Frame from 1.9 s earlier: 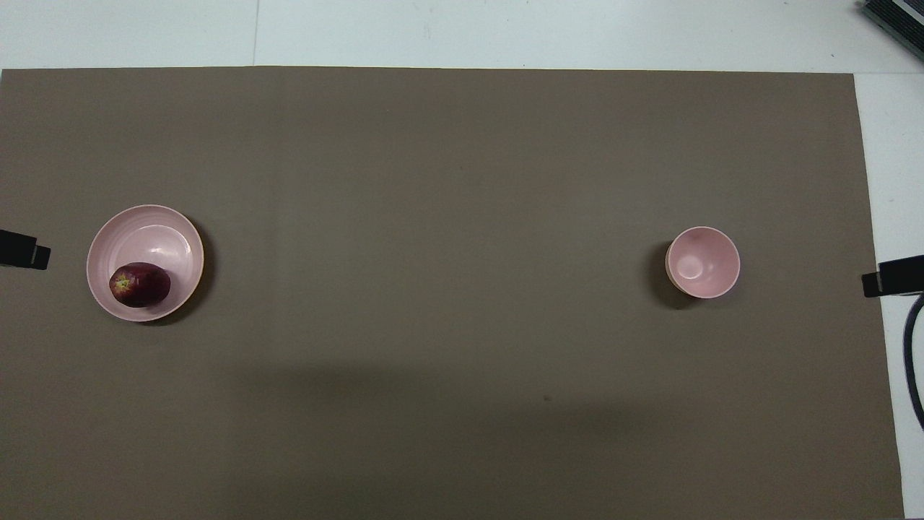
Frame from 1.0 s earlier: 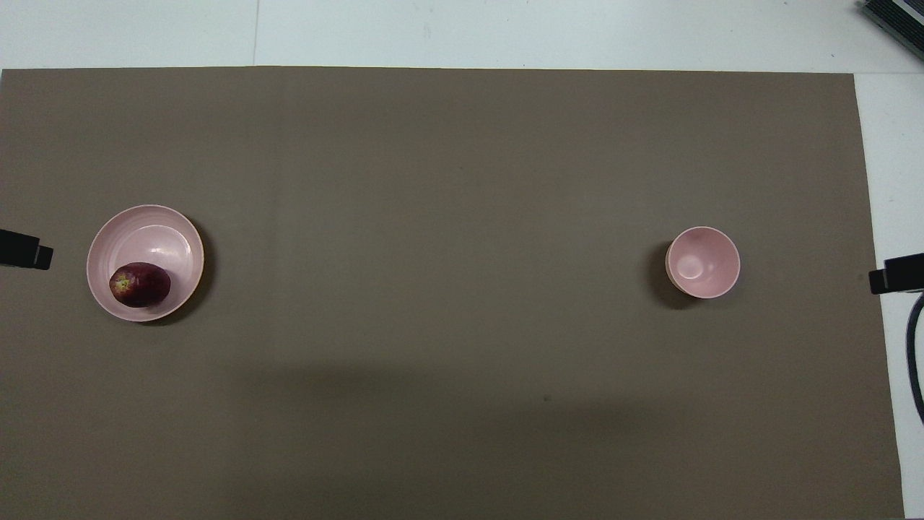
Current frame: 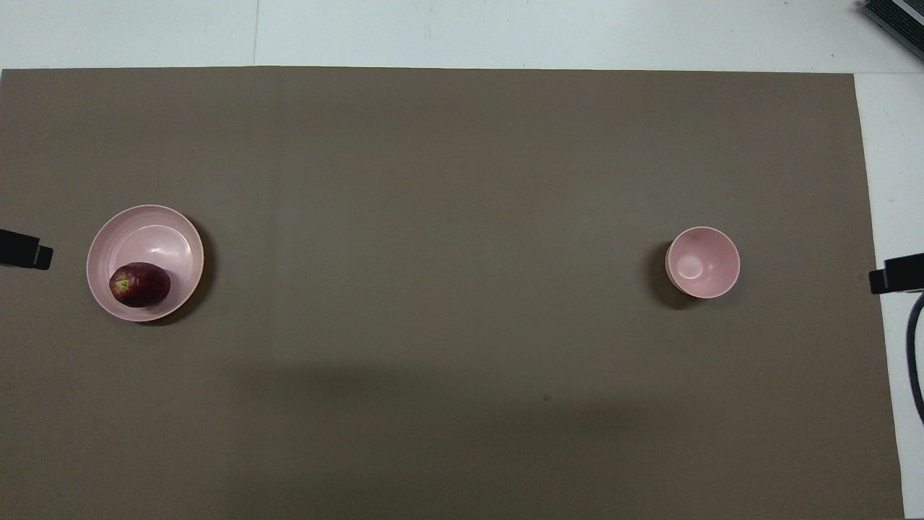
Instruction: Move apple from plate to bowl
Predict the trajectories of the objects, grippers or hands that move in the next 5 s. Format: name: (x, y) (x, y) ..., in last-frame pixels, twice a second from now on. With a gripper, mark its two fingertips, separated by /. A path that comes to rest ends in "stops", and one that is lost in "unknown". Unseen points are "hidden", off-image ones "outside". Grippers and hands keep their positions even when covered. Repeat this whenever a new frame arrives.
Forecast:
dark red apple: (140, 285) (140, 285) (140, 285) (140, 285) (140, 285) (140, 285) (140, 285) (140, 285) (139, 281) (153, 274) (240, 282)
robot's left gripper: (40, 258)/outside (39, 258)/outside (40, 261)/outside (54, 243)/outside (97, 248)/(25, 235) (114, 250)/(49, 241) (148, 264)/(90, 257) (154, 274)/(101, 269) (157, 277)/(117, 274) (156, 261)/(114, 257) (264, 269)/(224, 267)
robot's right gripper: outside/(877, 282) outside/(877, 282) outside/(877, 282) outside/(877, 282) outside/(878, 282) outside/(877, 282) outside/(866, 292) (923, 300)/(836, 303) (922, 293)/(835, 296) (918, 289)/(832, 292) (877, 301)/(800, 296)

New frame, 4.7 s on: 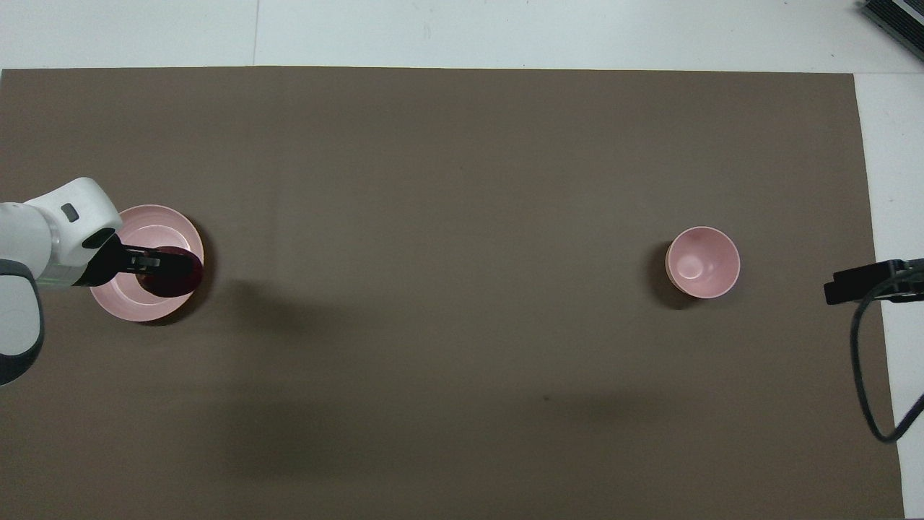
dark red apple: (169, 272) (301, 292) (396, 293) (444, 286) (472, 266) (481, 257) (490, 258) (496, 262) (497, 263) (506, 262) (543, 265)
robot's left gripper: (195, 264)/(155, 259) (327, 280)/(286, 281) (418, 279)/(379, 287) (461, 270)/(423, 280) (484, 247)/(447, 260) (494, 238)/(458, 254) (500, 239)/(464, 255) (506, 243)/(470, 259) (507, 244)/(470, 259) (508, 243)/(470, 259) (509, 245)/(459, 265)
robot's right gripper: (914, 291)/(830, 294) (827, 301)/(759, 288) (712, 309)/(664, 273) (652, 309)/(624, 250) (579, 295)/(562, 229) (542, 296)/(527, 228) (517, 294)/(505, 225) (501, 298)/(489, 229) (498, 291)/(486, 235) (502, 289)/(486, 234) (546, 287)/(525, 237)

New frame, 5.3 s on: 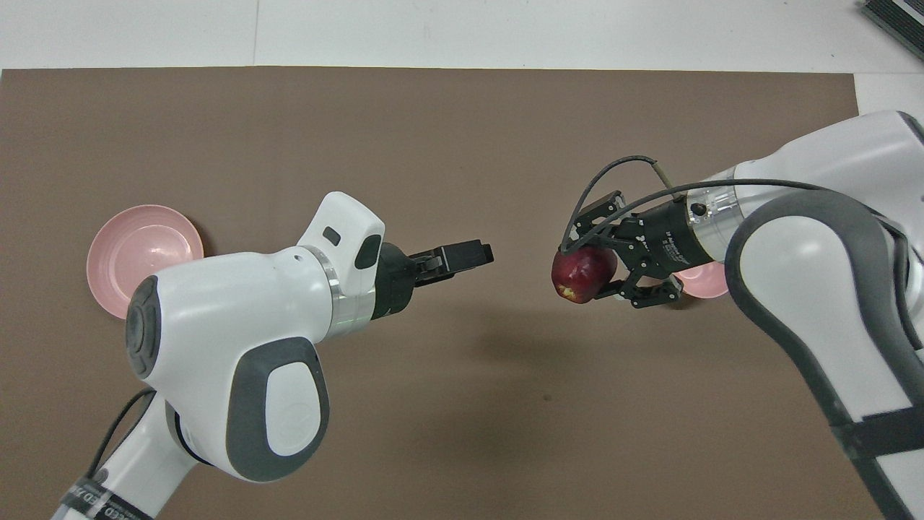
dark red apple: (585, 272) (667, 267) (704, 266) (706, 270) (710, 273) (709, 273) (704, 271) stops
robot's left gripper: (484, 251)/(434, 269) (371, 271)/(313, 278) (230, 223)/(156, 227) (93, 245)/(4, 237) (83, 253)/outside (71, 252)/outside (43, 265)/outside (42, 264)/outside (48, 269)/outside (45, 270)/outside (41, 270)/outside
robot's right gripper: (596, 290)/(566, 249) (681, 268)/(639, 257) (722, 262)/(681, 264) (725, 265)/(685, 268) (734, 269)/(694, 274) (729, 271)/(690, 275) (726, 264)/(687, 268) (726, 265)/(685, 268) (733, 261)/(684, 265) (777, 234)/(720, 239) (849, 249)/(778, 248)

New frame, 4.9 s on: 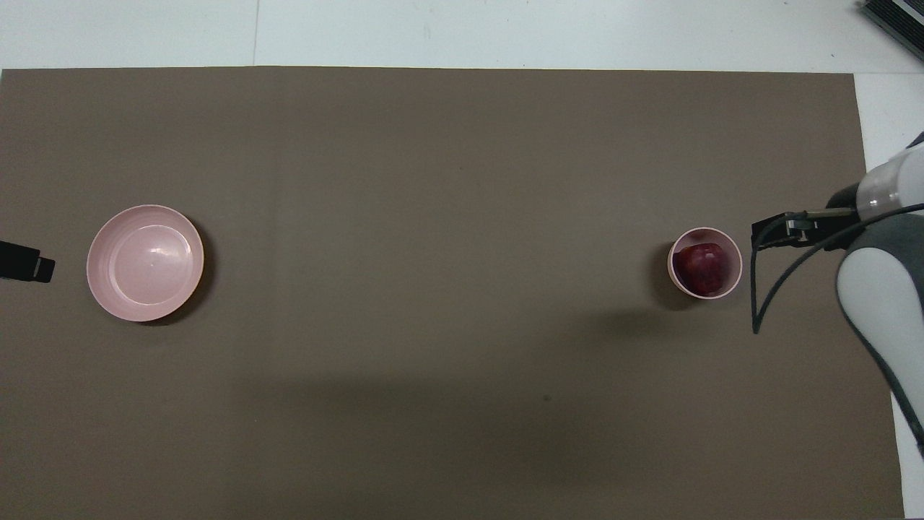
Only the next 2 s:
robot's right gripper: (824, 243)/(757, 243) (917, 262)/(835, 259) outside/(866, 253) outside/(864, 271) outside/(871, 278)

